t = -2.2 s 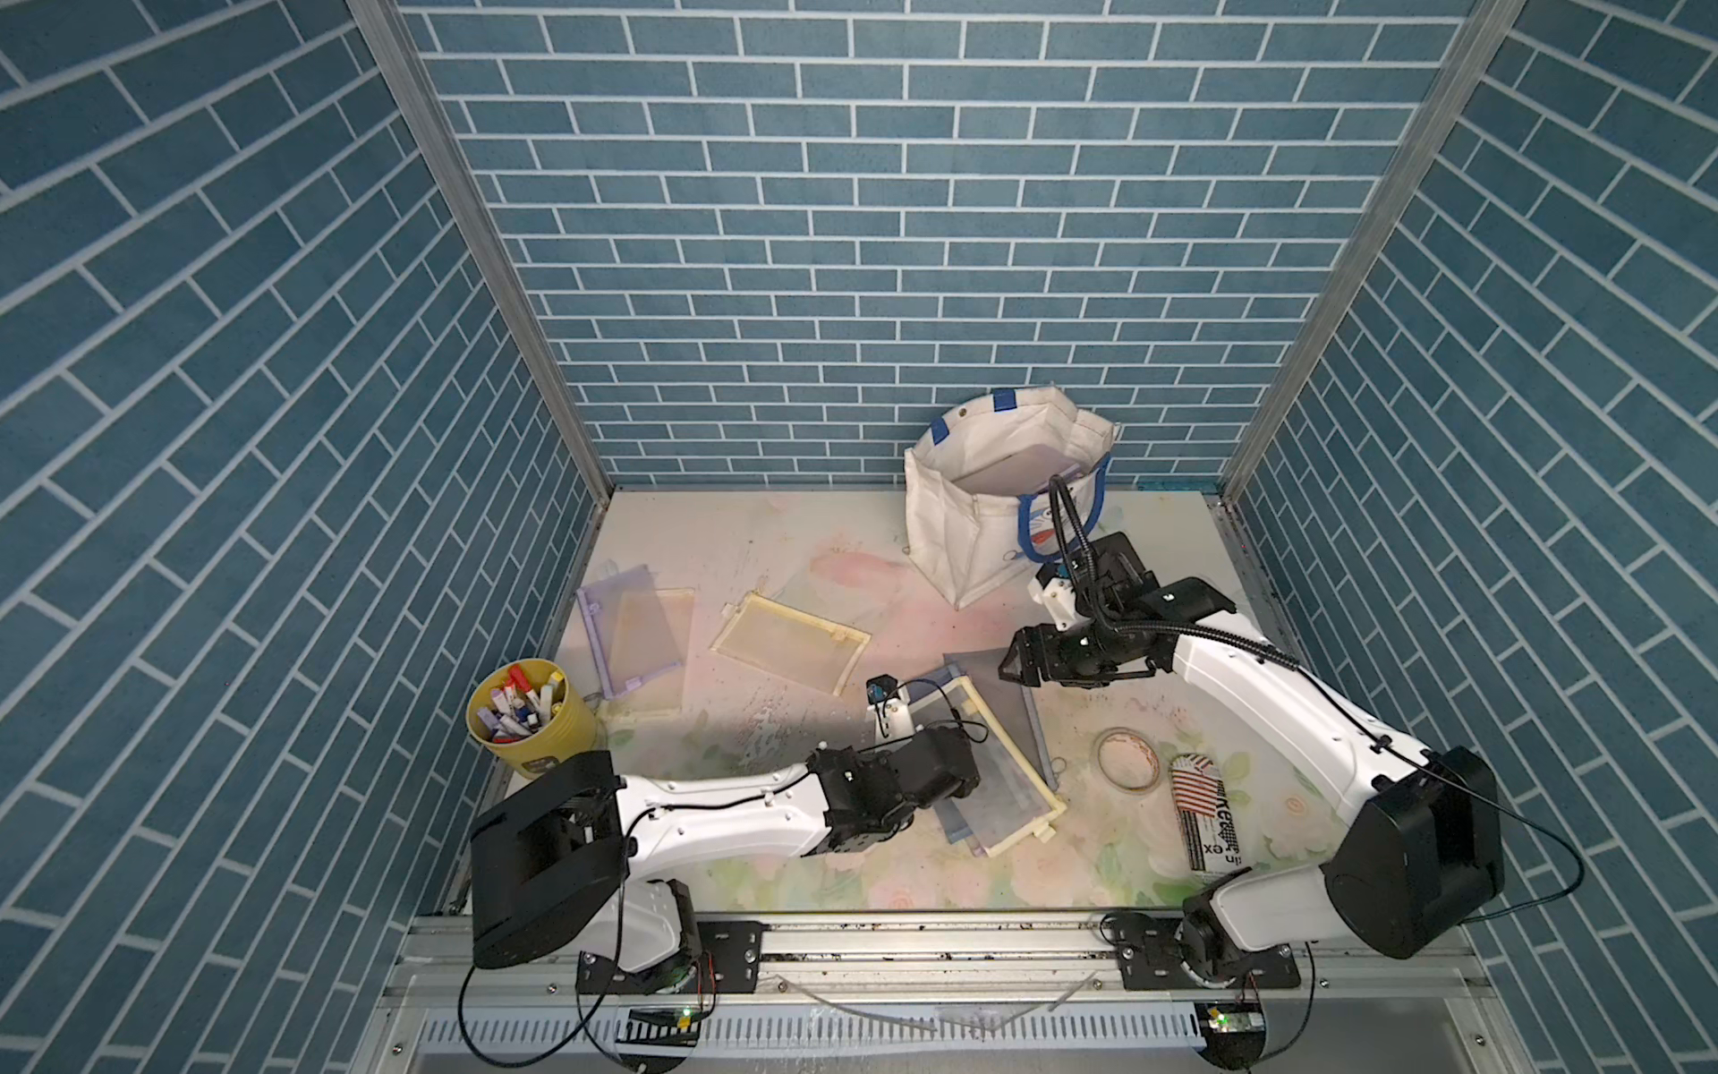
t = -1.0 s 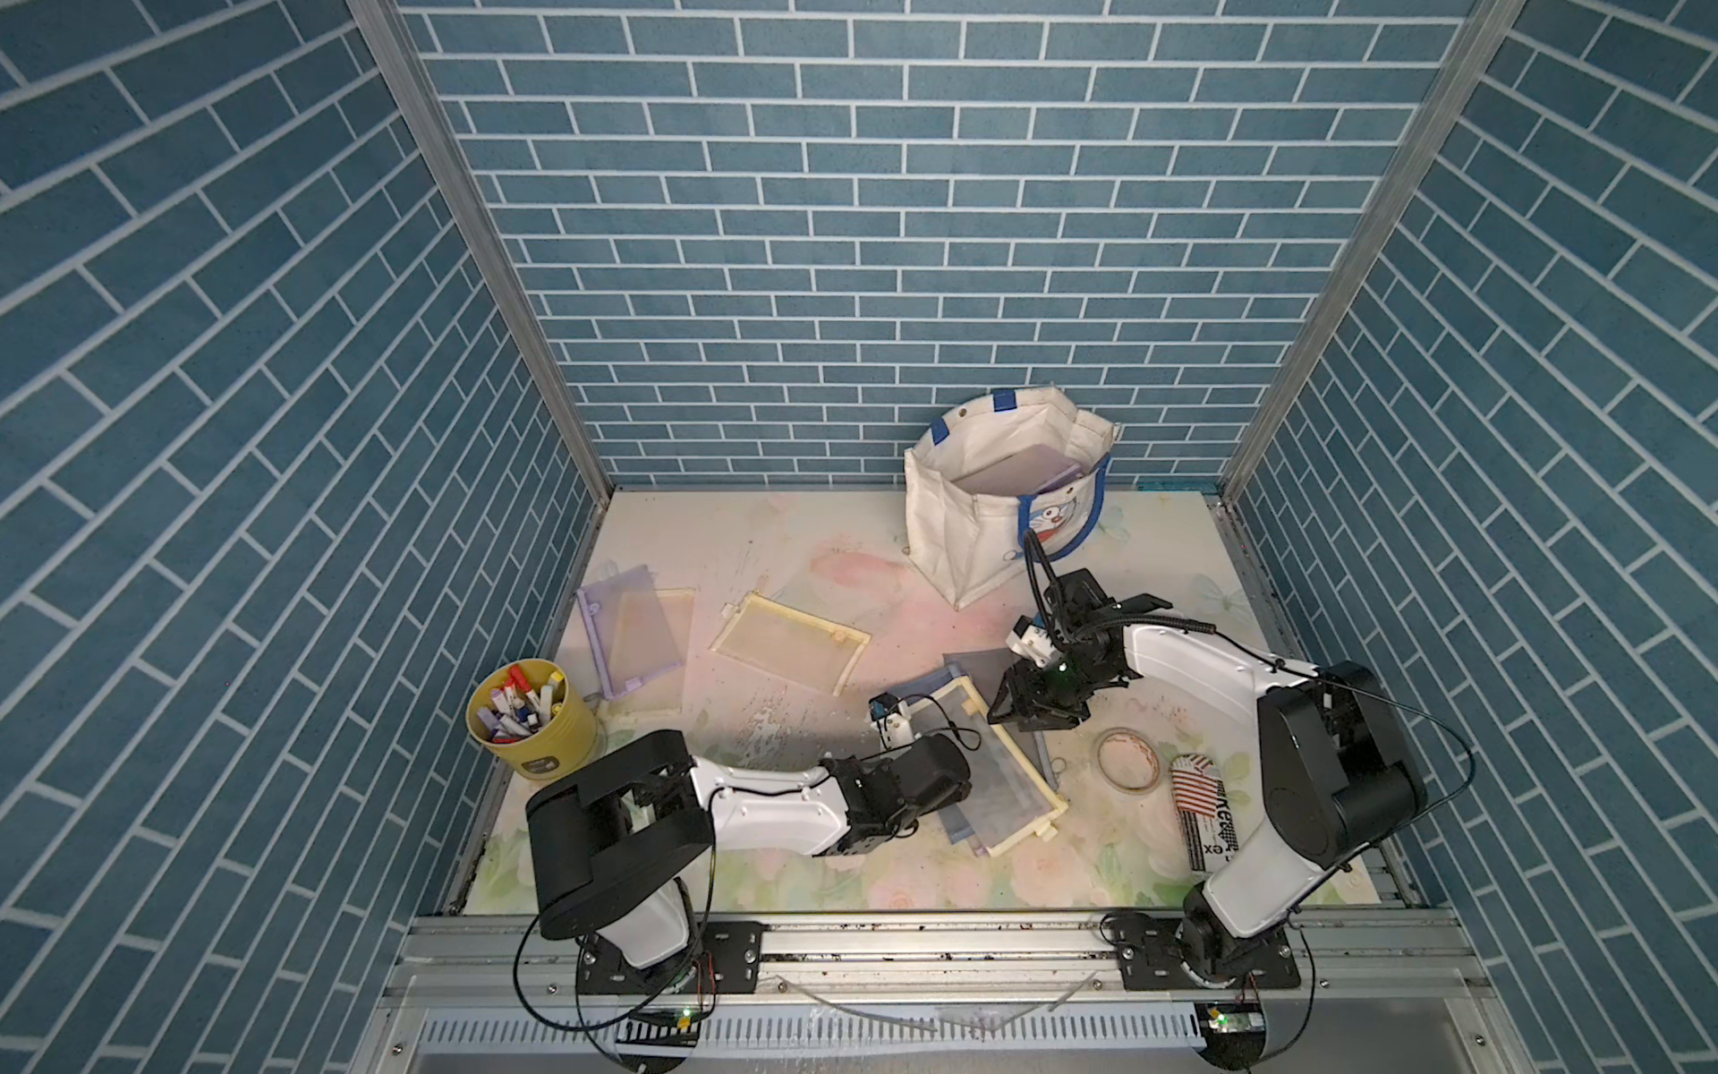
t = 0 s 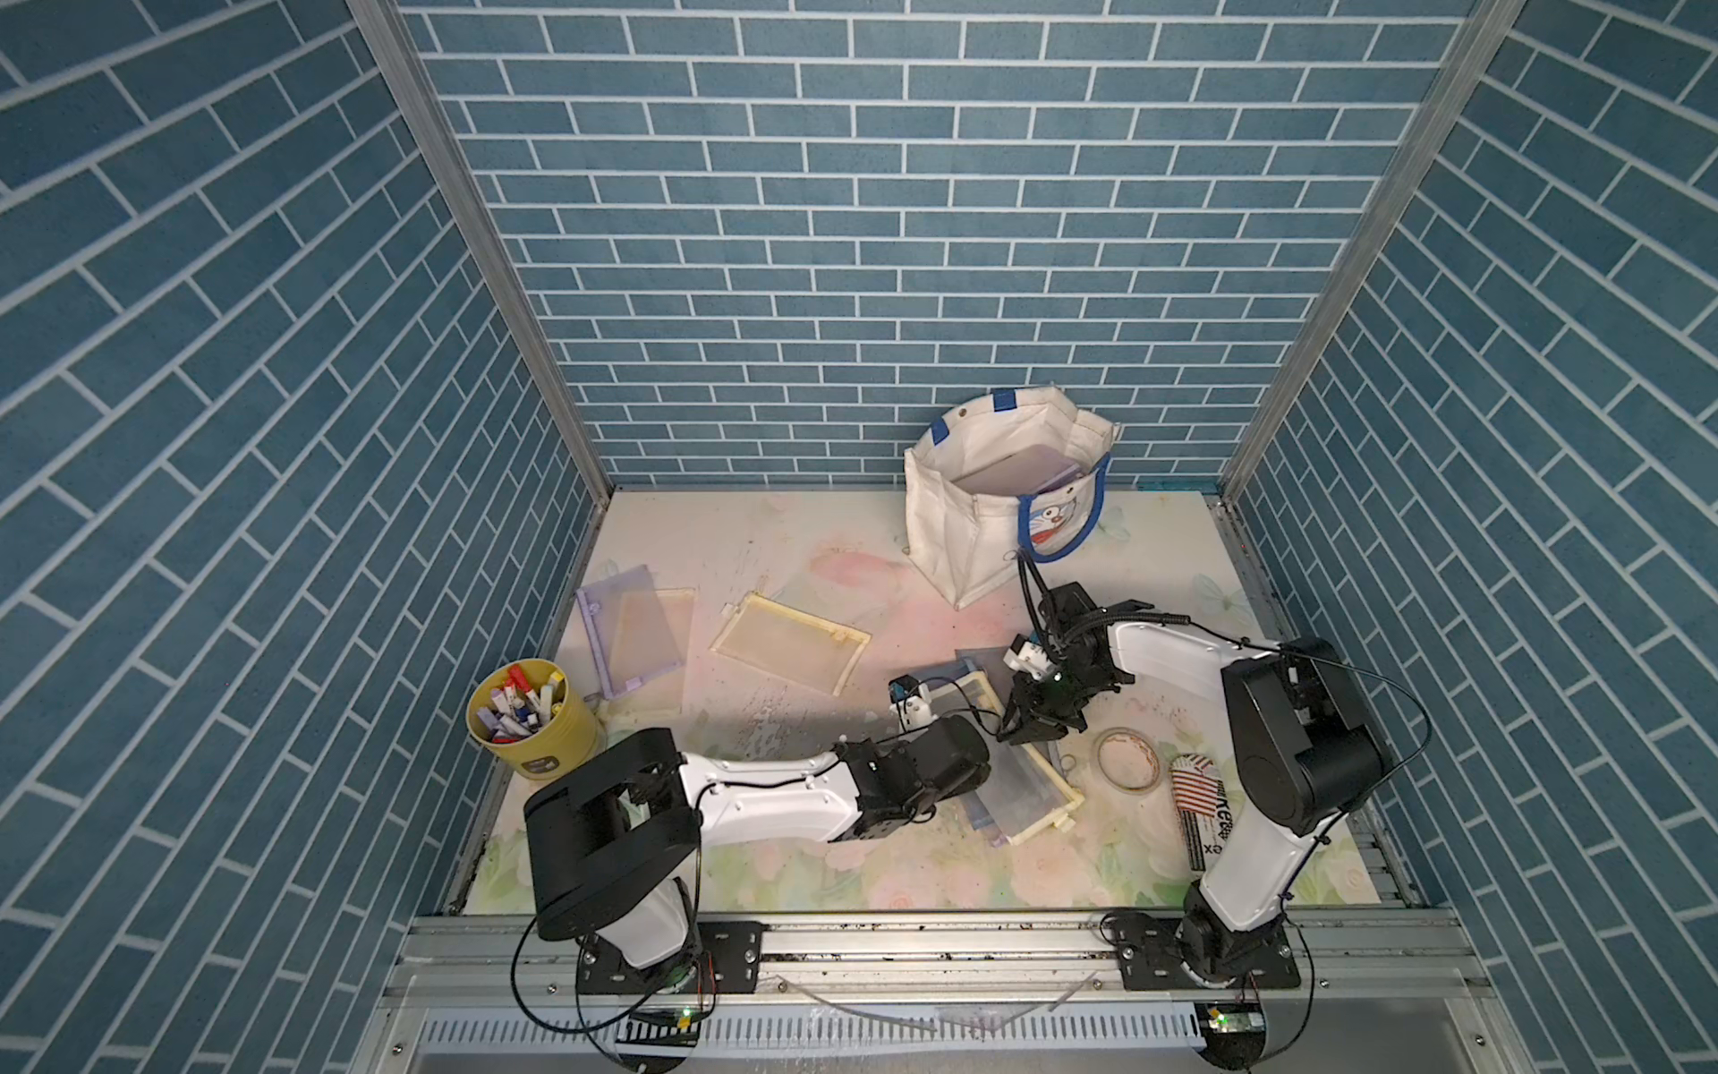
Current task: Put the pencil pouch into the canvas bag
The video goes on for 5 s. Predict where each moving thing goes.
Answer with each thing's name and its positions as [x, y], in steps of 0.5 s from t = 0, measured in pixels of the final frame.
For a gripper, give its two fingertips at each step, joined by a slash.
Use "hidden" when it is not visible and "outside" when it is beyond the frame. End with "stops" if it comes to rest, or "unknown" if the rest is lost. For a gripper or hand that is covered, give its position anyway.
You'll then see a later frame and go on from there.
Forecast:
cream-edged mesh pouch: [1001, 757] [1001, 757] [1000, 758] [999, 761] [1001, 762] [1001, 763] [997, 764] [992, 765] [972, 719] [942, 671] [956, 679]
left gripper: [985, 771]/[972, 741] [989, 772]/[977, 746] [988, 777]/[979, 753] [986, 784]/[978, 764] [988, 792]/[980, 773] [983, 800]/[977, 786] [981, 800]/[976, 788] [980, 800]/[975, 789] [964, 740]/[961, 730] [940, 682]/[937, 674] [953, 687]/[950, 679]
right gripper: [999, 733]/[1015, 741] [1005, 733]/[1021, 743] [1010, 733]/[1027, 744] [1012, 733]/[1028, 744] [1012, 733]/[1028, 744] [1012, 736]/[1028, 744] [1013, 737]/[1030, 745] [1014, 738]/[1033, 746] [1006, 672]/[1024, 690] [993, 593]/[1007, 615] [966, 615]/[974, 626]

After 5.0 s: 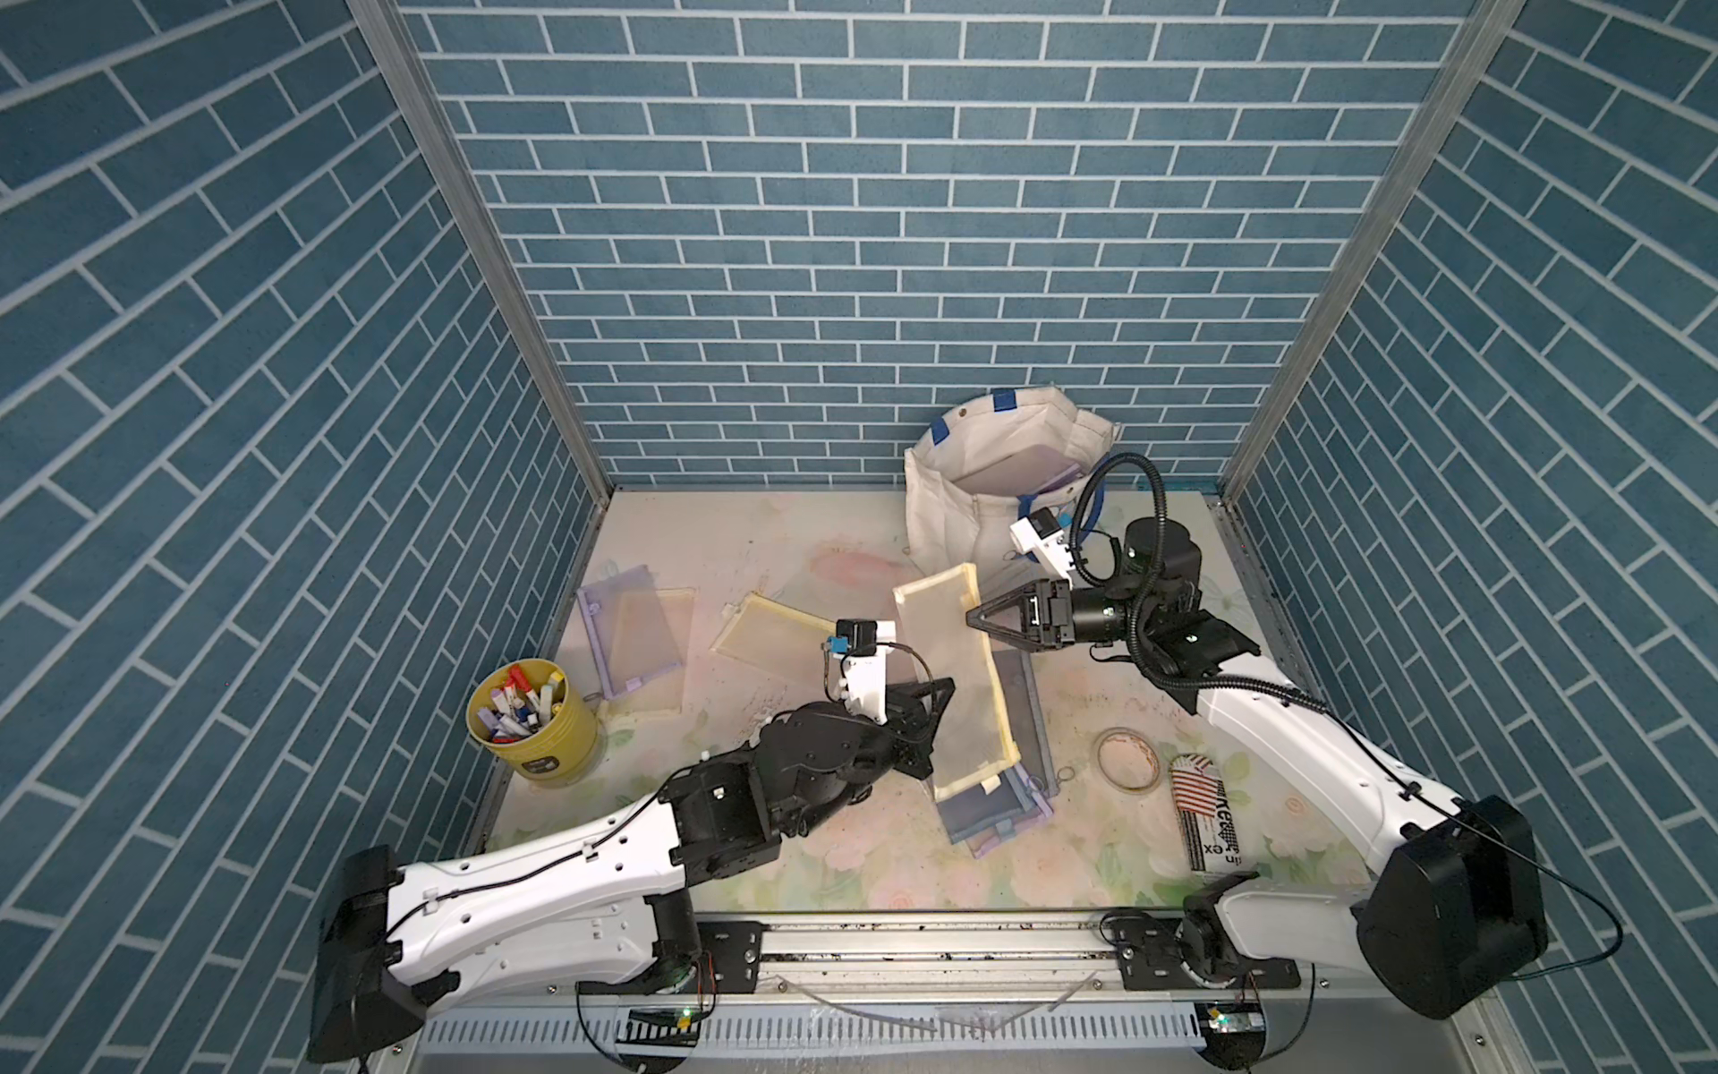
cream-edged mesh pouch: [956, 679] [956, 677] [962, 673] [970, 573] [1000, 433] [1016, 423] [1015, 444] [1015, 460] stops
left gripper: [953, 687]/[950, 679] [956, 687]/[953, 679] [954, 682]/[948, 673] [953, 691]/[937, 678] [956, 700]/[929, 694] [949, 695]/[919, 698] [935, 695]/[907, 701] [924, 698]/[897, 705] [921, 720]/[895, 720] [939, 777]/[923, 752] [951, 787]/[939, 755]
right gripper: [966, 615]/[974, 626] [966, 626]/[972, 631] [968, 629]/[973, 634] [981, 537]/[987, 542] [1014, 409]/[1020, 416] [1025, 401]/[1030, 409] [1022, 414]/[1027, 426] [1021, 420]/[1026, 439] [1013, 485]/[1025, 509] [989, 678]/[1019, 696] [981, 720]/[1011, 736]

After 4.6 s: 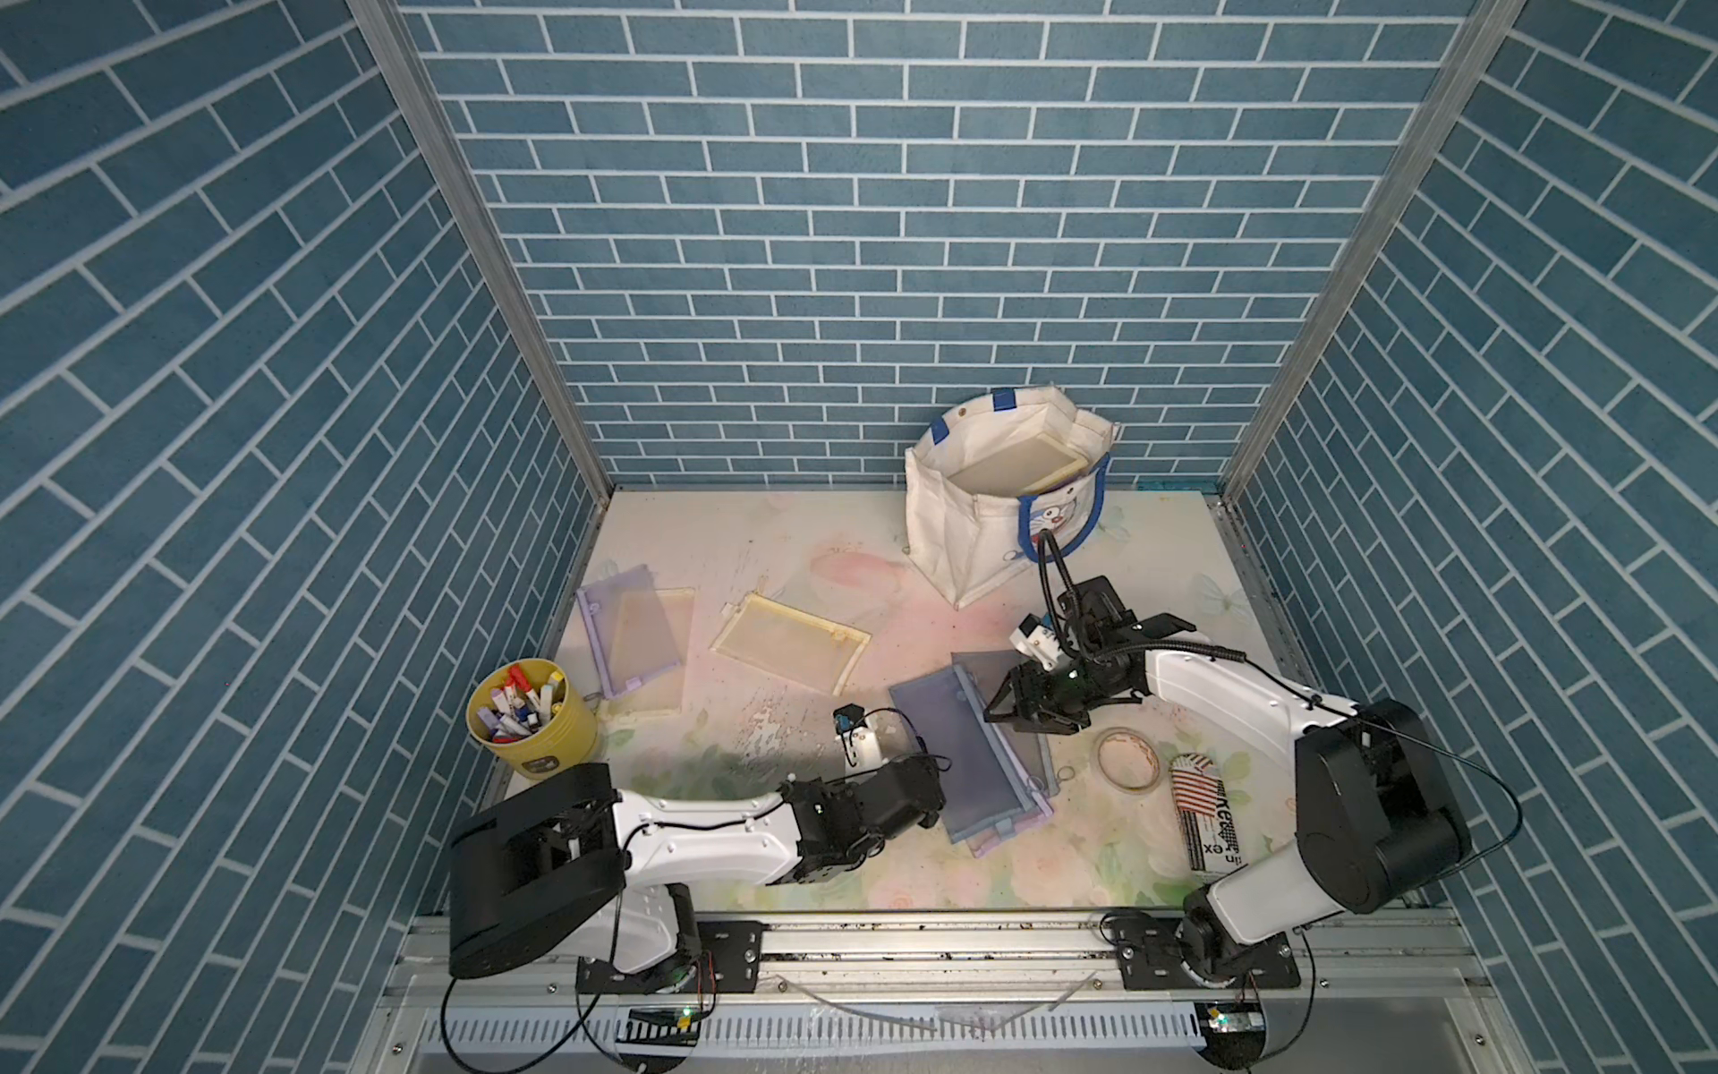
blue mesh pouch: [964, 752] [964, 752] [963, 752] [959, 751] [945, 744] [922, 716] [937, 689] [960, 678] [965, 662] [967, 592] [1004, 425]
left gripper: [942, 787]/[929, 757] [953, 787]/[942, 754] [952, 786]/[945, 758] [949, 781]/[946, 764] [938, 773]/[936, 760] [920, 729]/[915, 720] [935, 697]/[930, 691] [954, 688]/[951, 680] [959, 678]/[947, 672] [956, 677]/[918, 679] [926, 691]/[898, 694]
right gripper: [985, 712]/[1017, 728] [980, 722]/[1009, 738] [977, 730]/[1006, 743] [973, 728]/[1000, 741] [969, 718]/[996, 732] [969, 668]/[994, 686] [957, 630]/[979, 648] [963, 629]/[975, 639] [972, 625]/[978, 630] [982, 559]/[987, 565] [1029, 404]/[1034, 412]

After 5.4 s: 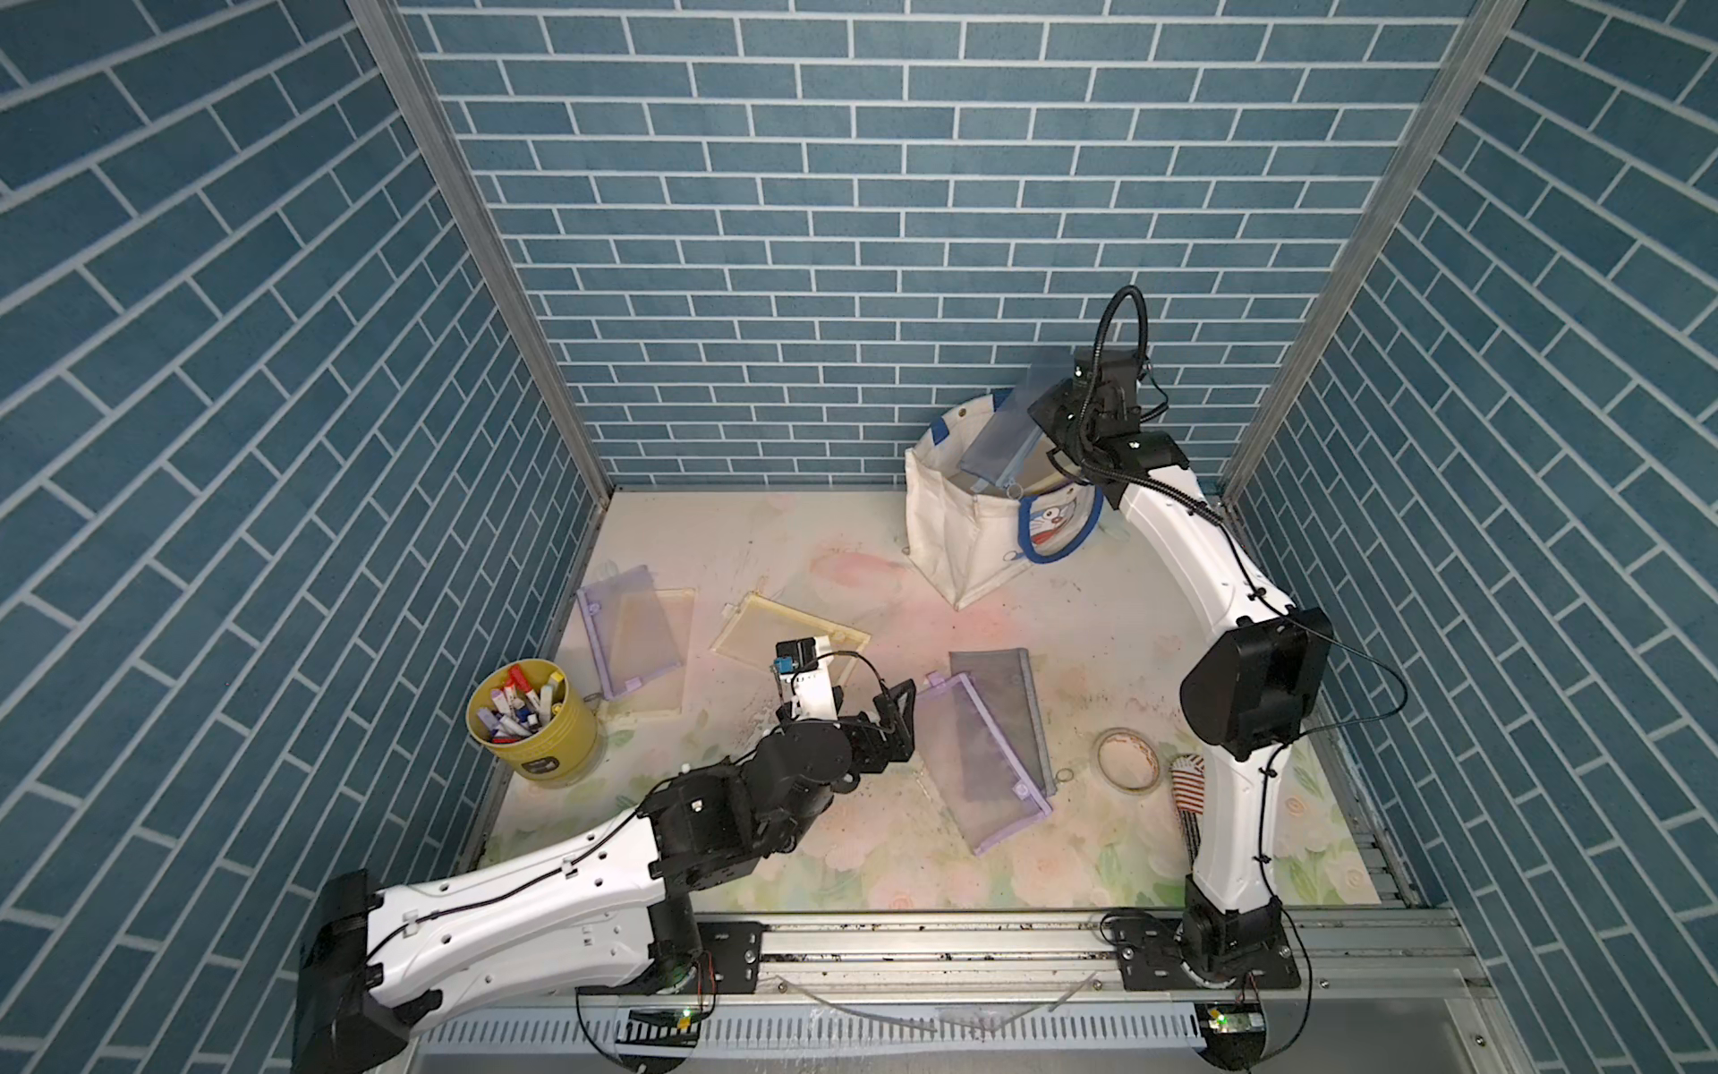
blue mesh pouch: [1017, 430] [1015, 462] stops
purple mesh pouch: [977, 760] [977, 760] [977, 760] [977, 760] [977, 760] [975, 760] [970, 760] [965, 760] [963, 749] [961, 730] [959, 711]
left gripper: [913, 682]/[880, 690] [902, 682]/[870, 693] [904, 688]/[874, 698] [906, 700]/[880, 707] [931, 740]/[909, 728] [948, 768]/[930, 745] [948, 774]/[936, 754] [948, 779]/[942, 762] [949, 763]/[946, 749] [952, 733]/[948, 721] [955, 702]/[950, 693]
right gripper: [1031, 411]/[1036, 419] [1023, 446]/[1031, 456] [1011, 440]/[1029, 464] [1016, 441]/[1035, 469] [1007, 593]/[1036, 612] [990, 702]/[1027, 714] [985, 708]/[1021, 720] [979, 714]/[1015, 725] [973, 700]/[1005, 712] [967, 671]/[993, 686] [961, 642]/[982, 660]

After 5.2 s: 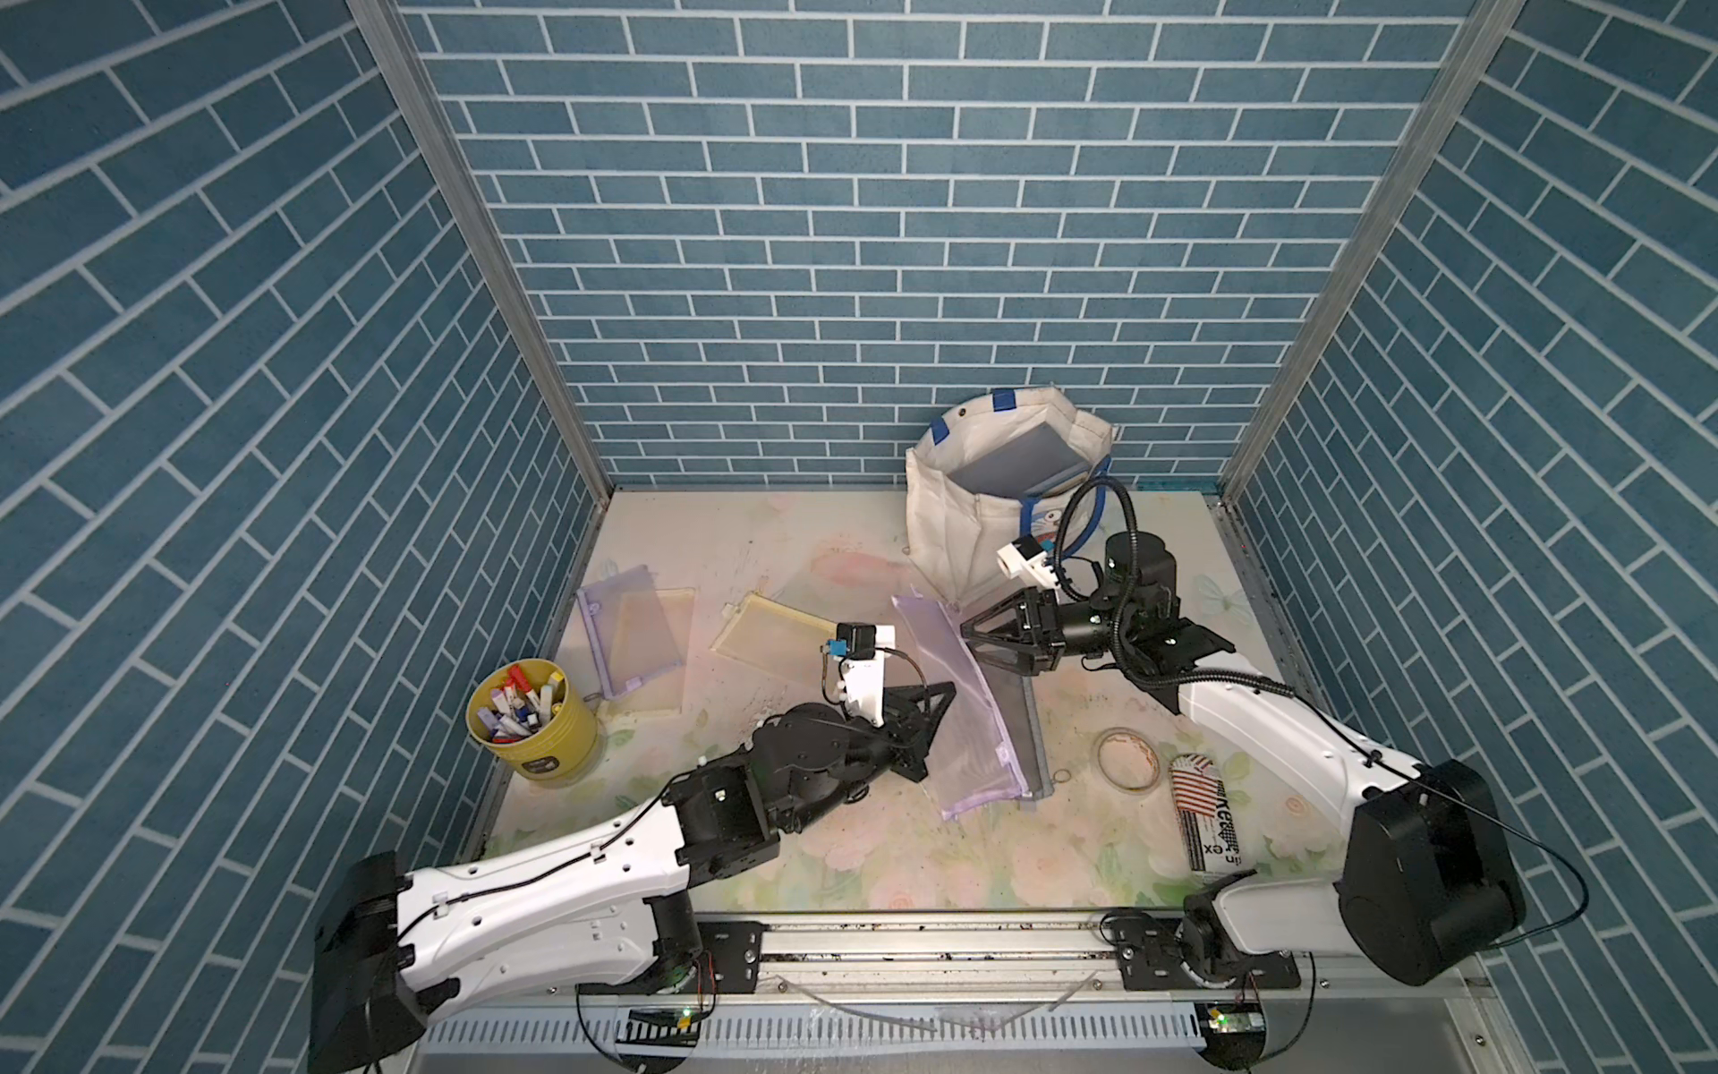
purple mesh pouch: [958, 703] [951, 693] [943, 690] [962, 596] [1007, 456] [1021, 447] [1012, 467] stops
left gripper: [956, 690]/[950, 682] [948, 682]/[943, 674] [941, 681]/[929, 674] [933, 685]/[909, 683] [938, 691]/[906, 697] [937, 686]/[902, 700] [899, 677]/[864, 695] [929, 673]/[899, 685] [949, 687]/[925, 685] [961, 719]/[941, 700] [972, 750]/[957, 714]
right gripper: [958, 631]/[977, 650] [958, 644]/[970, 652] [954, 651]/[959, 656] [978, 567]/[984, 573] [1026, 428]/[1032, 436] [1033, 414]/[1040, 424] [1007, 446]/[1020, 465] [1006, 430]/[1028, 453] [1013, 475]/[1038, 497] [1018, 569]/[1049, 592] [1023, 663]/[1061, 687]

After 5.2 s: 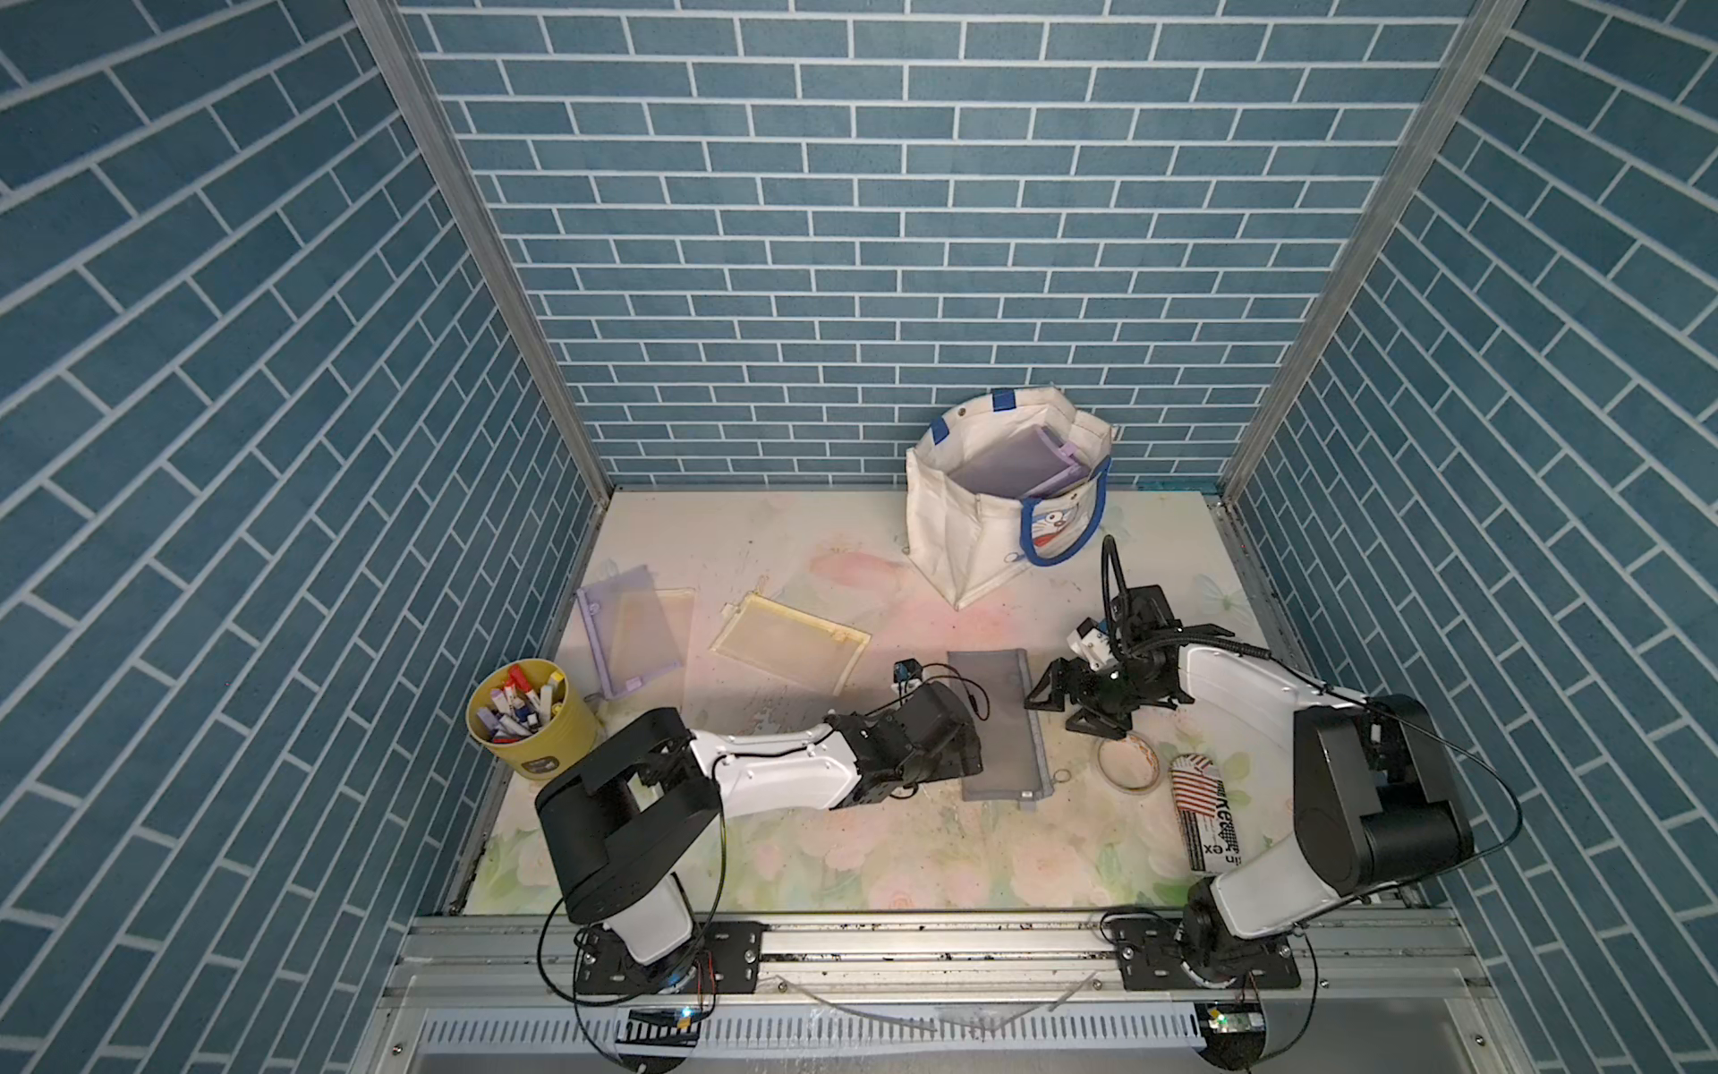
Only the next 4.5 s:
gray mesh pouch: [999, 725] [999, 725] [1000, 725] [992, 715] [970, 689] [963, 653] [971, 642] [953, 637] [991, 516] [1025, 413]
left gripper: [977, 763]/[964, 720] [971, 749]/[960, 709] [983, 737]/[974, 710] [984, 717]/[977, 703] [962, 692]/[958, 682] [955, 658]/[950, 652] [953, 648]/[950, 642] [934, 649]/[927, 639] [927, 667]/[907, 665] [923, 682]/[894, 687]
right gripper: [1025, 701]/[1066, 725] [1015, 696]/[1052, 721] [1010, 693]/[1044, 719] [1007, 682]/[1038, 707] [1009, 655]/[1035, 683] [996, 605]/[1014, 634] [982, 601]/[988, 612] [973, 601]/[978, 607] [1012, 485]/[1018, 492] [1047, 387]/[1052, 395]

